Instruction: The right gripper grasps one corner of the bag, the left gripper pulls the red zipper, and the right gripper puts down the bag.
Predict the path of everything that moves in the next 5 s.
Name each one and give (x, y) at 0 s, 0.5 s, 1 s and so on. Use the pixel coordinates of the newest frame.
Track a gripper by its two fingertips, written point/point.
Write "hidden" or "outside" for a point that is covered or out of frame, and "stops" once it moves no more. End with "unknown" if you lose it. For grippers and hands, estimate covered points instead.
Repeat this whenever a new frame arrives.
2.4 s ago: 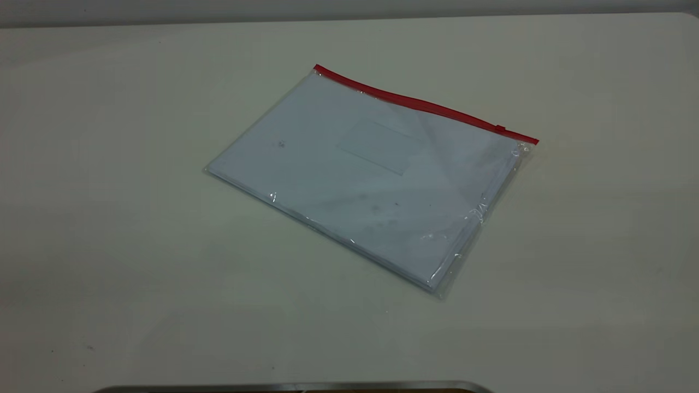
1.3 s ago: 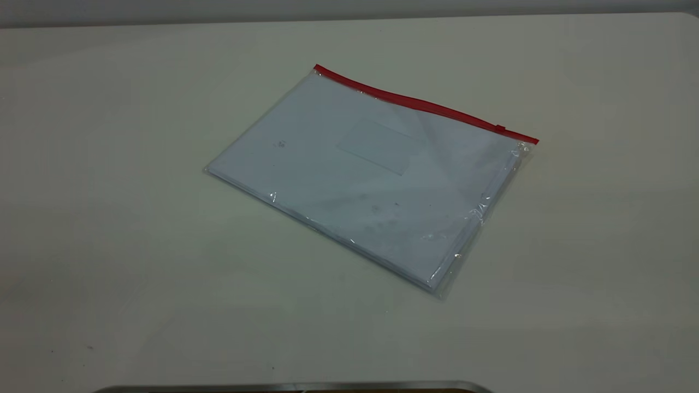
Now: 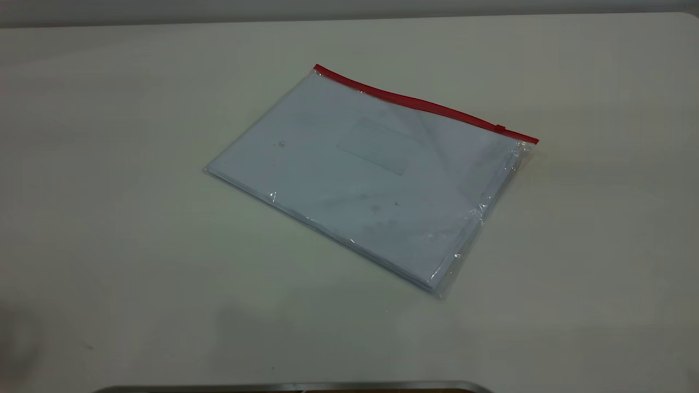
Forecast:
clear plastic document bag with red zipper: (374, 174) (374, 174) (374, 174) (374, 174) (374, 174) (373, 173) (367, 169) (358, 164) (319, 200) (295, 216) (293, 216)
robot's left gripper: outside outside outside outside outside outside outside outside (311, 16)/(323, 45) (352, 57)/(358, 86) (376, 72)/(385, 96)
robot's right gripper: outside outside (575, 101)/(617, 117) (502, 119)/(532, 138) (502, 160)/(533, 171) (495, 159)/(524, 166) (478, 153)/(494, 158) (464, 123)/(465, 123) (422, 145)/(422, 144) (393, 141)/(393, 140) (391, 141)/(391, 140)

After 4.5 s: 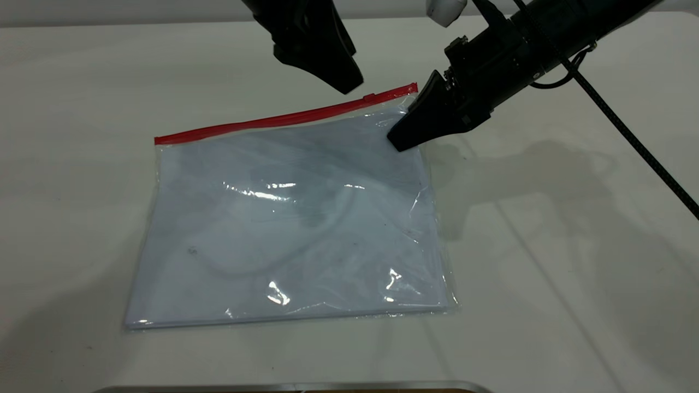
clear plastic document bag with red zipper: (295, 216) (293, 216) (293, 216) (293, 216) (292, 217) (323, 210) (369, 199) (396, 195) (398, 200) (401, 205) (402, 208)
robot's left gripper: (351, 56)/(357, 85) (376, 70)/(385, 95) (382, 85)/(390, 105) (384, 89)/(388, 100) (384, 91)/(387, 98) (384, 92)/(385, 94) (363, 101)/(363, 104) (302, 119)/(303, 121) (246, 127)/(247, 129) (238, 125)/(240, 129) (224, 79)/(236, 101)
robot's right gripper: (393, 142)/(394, 140) (391, 141)/(391, 140) (391, 141)/(391, 140) (391, 141)/(391, 140) (391, 141)/(391, 140) (401, 126)/(401, 125) (459, 93)/(459, 92) (493, 77)/(494, 77) (495, 72)/(495, 72) (494, 72)/(497, 70) (506, 37)/(522, 27)

